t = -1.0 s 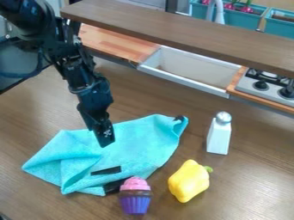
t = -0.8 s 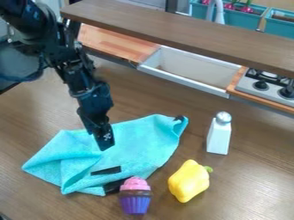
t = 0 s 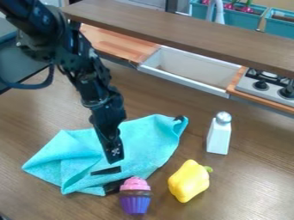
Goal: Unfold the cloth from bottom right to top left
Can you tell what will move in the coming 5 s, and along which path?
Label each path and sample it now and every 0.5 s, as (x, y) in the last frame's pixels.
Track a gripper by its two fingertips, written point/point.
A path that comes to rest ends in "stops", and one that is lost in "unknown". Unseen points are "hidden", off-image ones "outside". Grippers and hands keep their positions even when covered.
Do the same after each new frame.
turquoise cloth: (108, 154) (108, 154) (108, 154) (108, 154) (108, 154) (108, 154) (108, 154) (108, 155) (108, 155) (108, 154) (107, 149)
black robot gripper: (116, 161)/(106, 146) (115, 164)/(106, 150) (119, 171)/(110, 159) (117, 174)/(110, 163) (116, 175)/(110, 166) (116, 175)/(111, 168) (115, 175)/(112, 169) (114, 174)/(111, 169) (112, 166)/(109, 162) (109, 147)/(106, 143) (100, 123)/(97, 120)

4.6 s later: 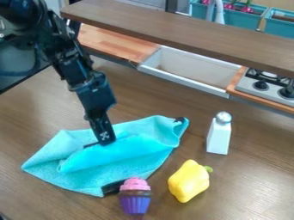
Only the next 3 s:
turquoise cloth: (108, 154) (107, 147) (105, 140) (104, 133) (102, 128) (97, 125) (96, 125)
black robot gripper: (108, 143)/(105, 140) (99, 118)/(95, 116) (89, 93)/(86, 92) (84, 76)/(80, 75) (85, 67)/(80, 67) (87, 63)/(83, 63) (85, 62)/(81, 62)

